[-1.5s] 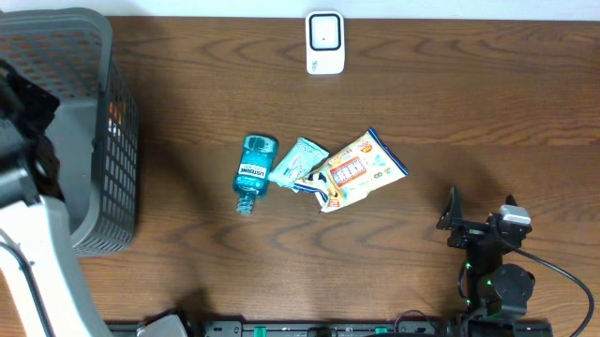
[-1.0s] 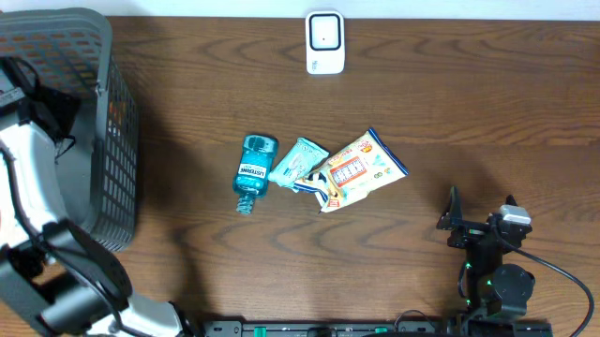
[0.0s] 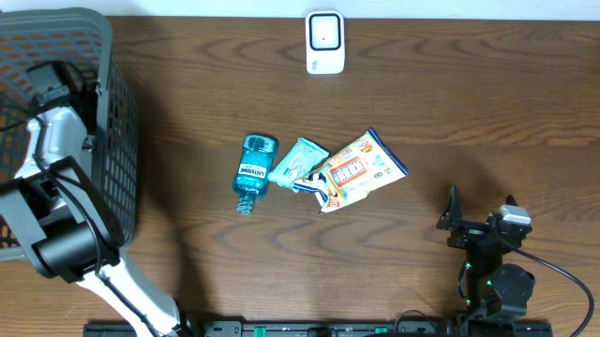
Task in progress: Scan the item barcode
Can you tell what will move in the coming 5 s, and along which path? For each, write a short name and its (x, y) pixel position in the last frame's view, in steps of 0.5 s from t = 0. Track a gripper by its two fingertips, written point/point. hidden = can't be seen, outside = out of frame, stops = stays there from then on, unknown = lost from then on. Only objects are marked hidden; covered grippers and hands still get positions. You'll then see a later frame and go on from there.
small orange packet: hidden hidden hidden (76, 92) (60, 71) (155, 86) (277, 133) (292, 164) stops
robot's left gripper: (105, 137)/(120, 99) (112, 130)/(120, 112) (113, 123)/(114, 122) (63, 110)/(64, 109) (25, 90)/(26, 88) (159, 99)/(160, 98) (280, 131)/(281, 131) (339, 160)/(341, 160) (296, 129)/(340, 142) outside (117, 22)/(205, 37)

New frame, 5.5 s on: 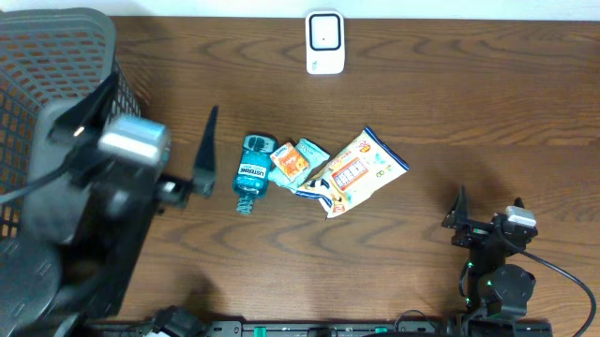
small orange packet: (290, 161) (290, 161) (290, 161) (290, 161) (290, 161) (291, 163) (297, 172) (305, 182) (308, 186) stops
cream snack bag with blue edges: (354, 174) (354, 174) (354, 174) (354, 174) (354, 174) (355, 174) (356, 174) (362, 172) (367, 169) stops
robot's left gripper: (125, 75)/(214, 106) (9, 161)/(124, 181) outside/(80, 325) outside (19, 264)/(131, 261) (123, 171)/(190, 182) (140, 171)/(200, 184) (143, 178)/(202, 191) stops
robot's right gripper: (464, 186)/(514, 198) (433, 189)/(466, 192) (427, 191)/(438, 198) (408, 198)/(423, 207) (353, 157)/(386, 166) (279, 146)/(307, 155) (279, 158)/(302, 171) (288, 162)/(315, 174) (291, 164)/(315, 171) (303, 183)/(334, 186) (308, 206)/(331, 219)

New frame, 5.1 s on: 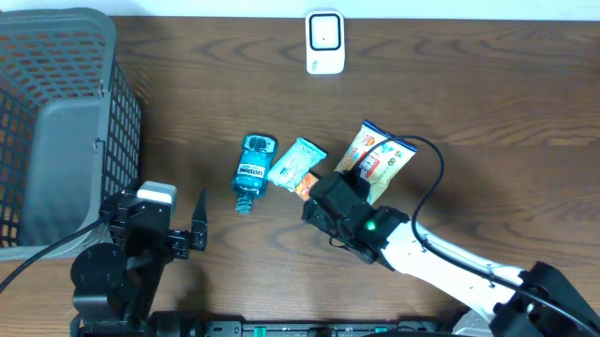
small orange packet: (308, 187) (308, 188) (299, 173) (270, 187) (265, 220) (282, 206) (305, 168) (316, 136) (322, 87) (308, 46) (312, 38)
robot's right gripper: (307, 203)/(329, 217) (310, 198)/(325, 209) (311, 195)/(311, 195) (289, 188)/(289, 188) (279, 210)/(279, 210) (292, 209)/(292, 209) (319, 167)/(319, 167) (323, 165)/(323, 165) (328, 102)/(328, 102) (304, 54)/(304, 54) (311, 52)/(311, 52)

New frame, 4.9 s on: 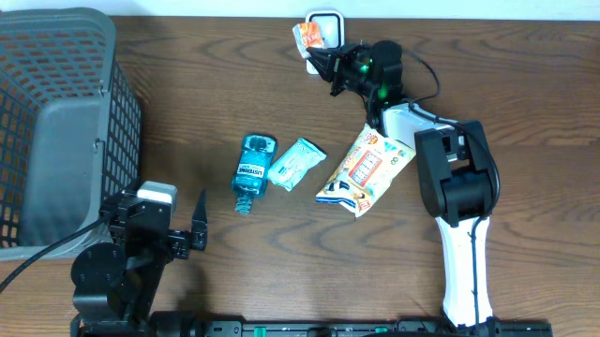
small orange packet: (310, 39) (320, 33) (332, 31) (344, 31) (353, 31) hidden hidden (580, 192) hidden (577, 183) (577, 183)
robot's right gripper: (308, 51)/(308, 51) (318, 48)/(318, 48) (309, 50)/(309, 50) (309, 56)/(309, 56) (395, 47)/(395, 47) (548, 118)/(548, 118) outside (564, 151)/(576, 187) (484, 122)/(502, 162) (400, 128)/(435, 156) (413, 153)/(457, 184)

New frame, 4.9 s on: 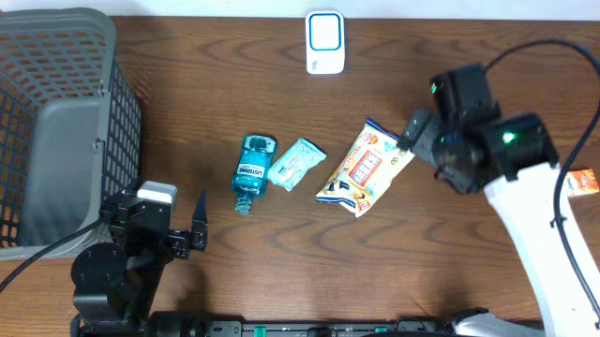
cream snack bag with blue edges: (367, 168) (367, 168) (367, 168) (367, 179) (367, 189) (355, 191) (347, 181) (353, 187) (355, 191) stops
robot's right gripper: (412, 138)/(458, 168) (386, 158)/(420, 187) (359, 167)/(393, 190) (361, 164)/(385, 178) (376, 181)/(377, 182) (363, 186)/(366, 188) (355, 182)/(355, 182) (362, 173)/(372, 181) (352, 152)/(379, 167) (332, 173)/(362, 182) (339, 174)/(363, 184)

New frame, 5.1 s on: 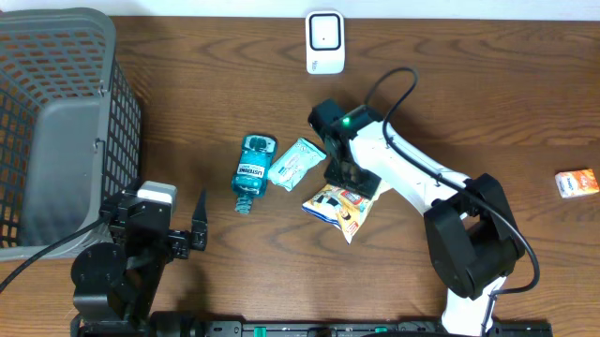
cream snack bag with blue edges: (355, 192) (360, 202) (361, 203) (340, 160) (306, 147) (292, 138) (304, 120) (328, 105) (333, 98) (290, 127) (286, 140)
robot's right gripper: (346, 184)/(366, 193) (348, 192)/(371, 205) (360, 197)/(360, 197) (336, 160)/(336, 160) (303, 147)/(303, 147) (296, 149)/(296, 149) (305, 136)/(305, 136) (331, 116)/(331, 116) (345, 109)/(345, 109) (294, 145)/(294, 145) (290, 150)/(290, 150)

